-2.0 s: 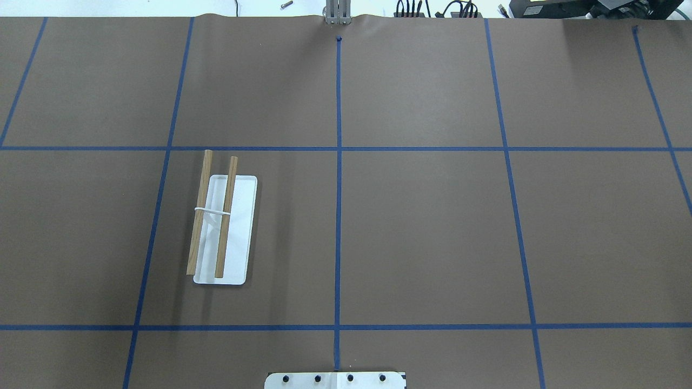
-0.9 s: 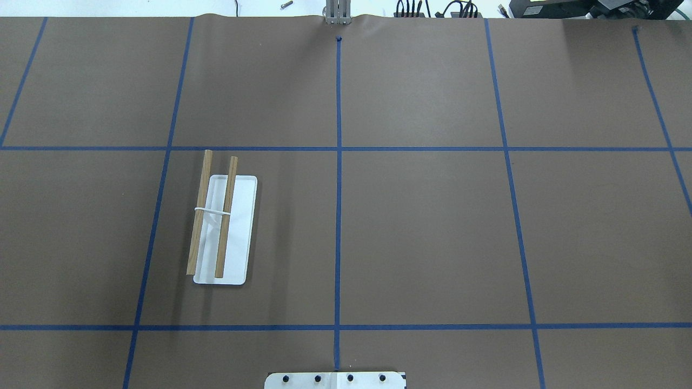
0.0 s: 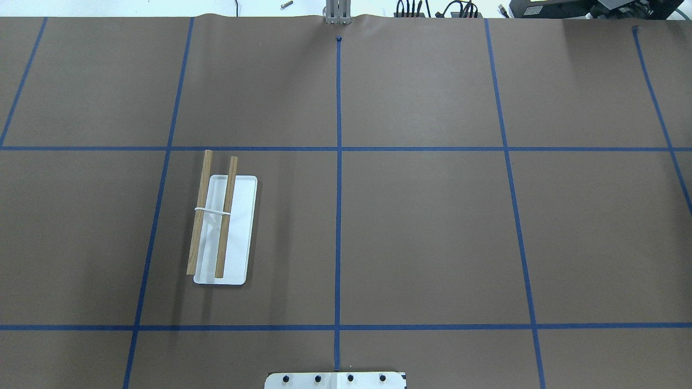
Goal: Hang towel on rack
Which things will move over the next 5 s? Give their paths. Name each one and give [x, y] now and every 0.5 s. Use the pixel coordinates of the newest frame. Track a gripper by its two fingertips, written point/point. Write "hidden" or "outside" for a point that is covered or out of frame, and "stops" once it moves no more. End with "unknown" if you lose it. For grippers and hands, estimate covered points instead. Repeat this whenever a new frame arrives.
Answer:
grey towel: hidden hidden [555, 79] [471, 80] [401, 85] [374, 90] [348, 95] [346, 97] [346, 100] [344, 101] [341, 105]
robot's left gripper: outside outside [40, 46]/[72, 26] [160, 52]/[192, 31] [238, 81]/[262, 36] [299, 114]/[308, 61] [307, 118]/[313, 66] [307, 106]/[307, 51] [309, 101]/[306, 47] [312, 95]/[309, 51] [313, 91]/[310, 52]
robot's right gripper: outside [674, 80]/[676, 81] [551, 52]/[552, 53] [458, 52]/[460, 53] [396, 58]/[397, 60] [360, 61]/[362, 63] [338, 65]/[339, 67] [339, 70]/[340, 72] [337, 67]/[338, 69] [336, 68]/[337, 70] [328, 75]/[329, 77]

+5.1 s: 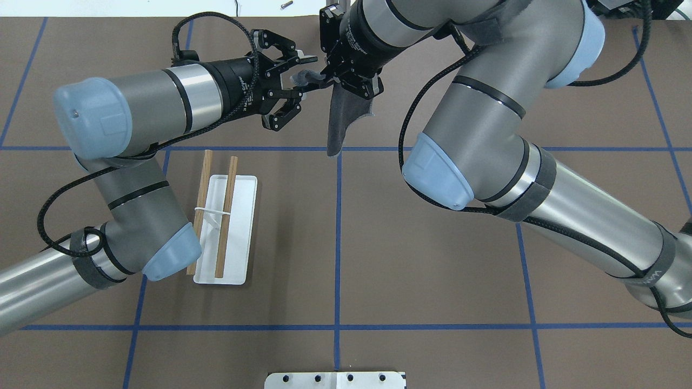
grey towel: [341, 106] [345, 110] [346, 112] [331, 151] [317, 191] [268, 209] [229, 200] [213, 196] [207, 196] [211, 198] [223, 198]
robot's left gripper: [314, 88]/[311, 55] [314, 73]/[314, 70] [312, 76]/[312, 73] [302, 90]/[302, 87] [298, 151]/[299, 150] [247, 178]/[248, 176] [204, 172]/[204, 170] [157, 177]/[158, 176] [145, 182]/[146, 181] [140, 191]/[147, 182] [124, 204]/[142, 184]
robot's right gripper: [328, 75]/[329, 77] [332, 78]/[333, 80] [332, 72]/[341, 88] [365, 64]/[394, 111] [399, 70]/[430, 116] [428, 54]/[459, 100] [470, 50]/[504, 91] [496, 48]/[531, 86] [511, 54]/[546, 90] [523, 64]/[559, 96] [531, 58]/[567, 91]

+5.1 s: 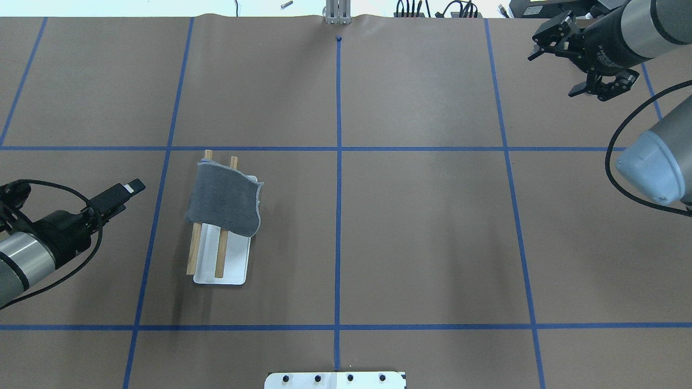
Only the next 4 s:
robot's left gripper: [123, 203]/[142, 184] [76, 161]/[106, 150] outside/[8, 108] outside outside outside outside outside outside
robot's right gripper: [533, 58]/[570, 91] [570, 70]/[614, 91] [627, 89]/[676, 97] [680, 111]/outside outside outside outside outside outside

